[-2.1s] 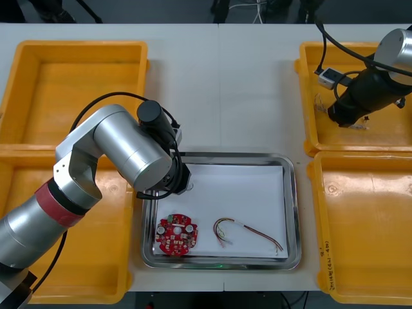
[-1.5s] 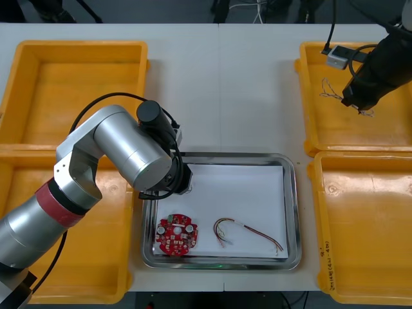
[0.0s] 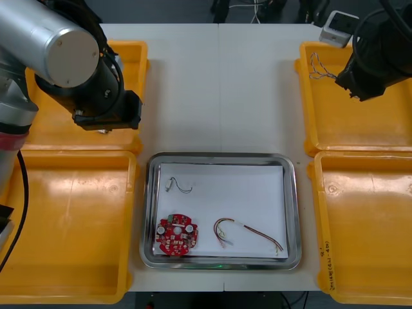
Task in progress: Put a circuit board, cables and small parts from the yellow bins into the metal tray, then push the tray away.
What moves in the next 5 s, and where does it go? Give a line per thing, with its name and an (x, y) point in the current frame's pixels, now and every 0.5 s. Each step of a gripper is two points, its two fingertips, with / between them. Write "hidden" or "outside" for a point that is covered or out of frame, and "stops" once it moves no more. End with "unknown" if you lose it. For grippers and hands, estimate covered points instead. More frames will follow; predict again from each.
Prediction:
twisted grey cable: (339, 79) hidden hidden (256, 172) (254, 187) (247, 183) (248, 185) stops
small motor with thin wires: (109, 125) (109, 125) (109, 125) (109, 125) (109, 125) (110, 125) (111, 126) (111, 127) (106, 127) (100, 127) (94, 126)
robot's left gripper: (136, 126)/(113, 127) (115, 110)/(94, 111) (111, 108)/(91, 111) (108, 119)/(88, 121) (110, 116)/(91, 118) (114, 128)/(96, 130) (116, 131)/(98, 132) (108, 130)/(104, 131) (108, 130)/(104, 131) (100, 123)/(96, 123) (88, 123)/(84, 123)
robot's right gripper: (338, 82)/(338, 82) (297, 111)/(297, 110) (263, 158)/(263, 158) (260, 186)/(261, 186) (251, 190)/(251, 189) (244, 184)/(244, 184) (242, 196)/(249, 180) (243, 197)/(252, 179) (255, 193)/(265, 174) (261, 150)/(275, 134) (295, 121)/(315, 111)

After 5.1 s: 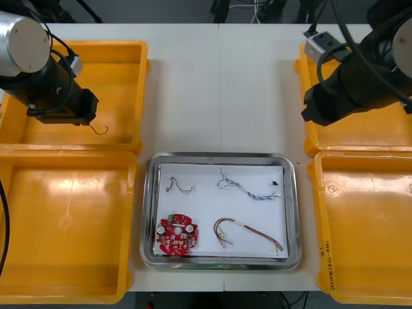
small motor with thin wires: (93, 126) (119, 124) (154, 135) (178, 162) (186, 180) (189, 185) (191, 187) stops
robot's left gripper: (87, 122)/(82, 122) (115, 118)/(110, 117) (154, 130)/(148, 130) (175, 159)/(170, 159) (185, 181)/(180, 180) (182, 183)/(177, 182) (188, 186)/(168, 181) (188, 186)/(168, 181) (181, 176)/(161, 174) (161, 150)/(140, 150) (124, 136)/(102, 138)
robot's right gripper: (304, 117)/(325, 107) (357, 113)/(381, 109) (390, 124)/outside (402, 129)/outside (402, 129)/outside (400, 134)/outside (400, 138)/outside (398, 140)/outside (391, 141)/outside (356, 154)/(379, 150) (355, 154)/(378, 150)

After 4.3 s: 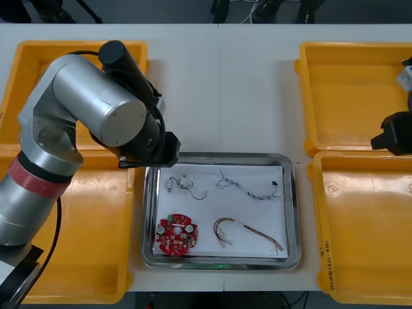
robot's left gripper: (173, 160)/(152, 159) (140, 141)/(118, 143) (104, 125)/(82, 126) (73, 124)/(50, 128) (58, 144)/(35, 146) (50, 155)/(26, 157) (50, 164)/(26, 165) stops
robot's right gripper: (372, 145)/(397, 143) (355, 155)/(378, 150) (357, 153)/(381, 150) (361, 152)/(385, 150) (361, 152)/(385, 150) (359, 153)/(383, 151) (323, 150)/(344, 144) (250, 166)/(268, 154) (229, 207)/(244, 188) (226, 227)/(234, 203) (226, 255)/(230, 230)

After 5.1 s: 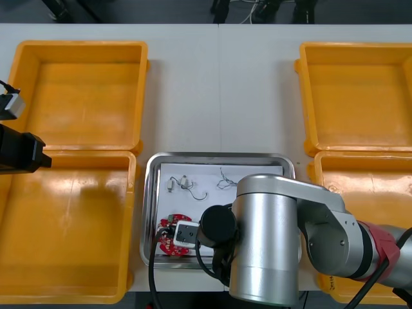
metal tray: (221, 211) (221, 211) (221, 211) (221, 213) (222, 216) (222, 214) (223, 201) (220, 187) (218, 176) (220, 162) (220, 145)
red circuit board: (176, 235) (176, 235) (177, 236) (177, 237) (177, 235) (177, 232) (178, 218) (177, 206) (175, 198) (178, 182) (179, 165)
red, black and yellow cable: hidden (247, 234) (247, 235) (247, 237) (247, 243) (246, 242) (246, 228) (245, 213) (243, 200) (245, 187) (244, 170)
twisted grey cable: (248, 187) (248, 187) (248, 189) (248, 191) (254, 195) (253, 194) (253, 182) (250, 168) (246, 157) (248, 145) (248, 130)
small motor with thin wires: (179, 184) (179, 184) (179, 185) (180, 187) (184, 185) (184, 183) (186, 170) (183, 160) (179, 153) (182, 138) (184, 123)
small motor with thin wires: (193, 189) (193, 189) (194, 189) (194, 191) (201, 189) (201, 187) (202, 174) (199, 163) (195, 154) (199, 141) (200, 125)
robot's right gripper: (225, 259)/(228, 234) (219, 271)/(223, 247) (220, 282)/(224, 257) (221, 286)/(224, 261) (218, 276)/(219, 269) (218, 273)/(219, 266) (218, 257)/(219, 250) (219, 244)/(219, 237) (218, 229)/(219, 223) (219, 217)/(220, 211) (217, 194)/(218, 188)

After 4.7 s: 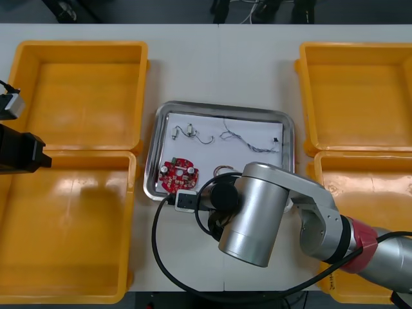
metal tray: (220, 155) (220, 138) (217, 122) (217, 105) (223, 95) (226, 82) (229, 74) (231, 69) (232, 66) stops
red circuit board: (179, 176) (180, 158) (178, 143) (180, 129) (187, 116) (190, 103) (193, 94) (195, 88) (196, 84) stops
red, black and yellow cable: (245, 181) (244, 164) (242, 145) (242, 126) (247, 117) (249, 105) (252, 98) (253, 94) (254, 90) stops
twisted grey cable: (248, 139) (248, 124) (245, 107) (241, 89) (248, 80) (251, 70) (255, 63) (256, 59) (257, 55) stops
small motor with thin wires: (183, 132) (185, 117) (182, 103) (179, 91) (188, 80) (192, 67) (196, 59) (197, 55) (199, 51) stops
small motor with thin wires: (200, 135) (200, 119) (197, 105) (194, 91) (202, 80) (207, 68) (210, 60) (212, 56) (213, 52) stops
robot's right gripper: (219, 207)/(219, 201) (218, 187)/(219, 182) (217, 169)/(217, 164) (223, 149)/(223, 144) (228, 139)/(228, 134) (228, 125)/(228, 121) (231, 116)/(231, 112) (232, 107)/(233, 103) (233, 103)/(233, 99) (233, 110)/(236, 92) (241, 119)/(244, 101)

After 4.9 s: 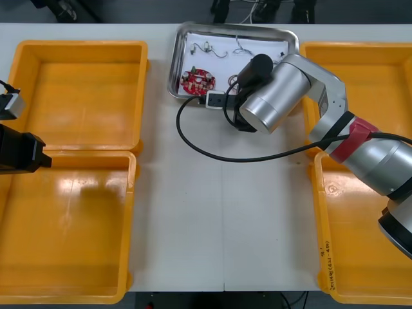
robot's right gripper: (240, 118)/(242, 100) (247, 119)/(250, 101) (252, 122)/(256, 102) (259, 118)/(267, 96) (278, 126)/(293, 107) (327, 129)/(349, 120) (373, 130)/(398, 128) (395, 135)/outside (399, 167)/outside (404, 178)/outside (406, 180)/outside

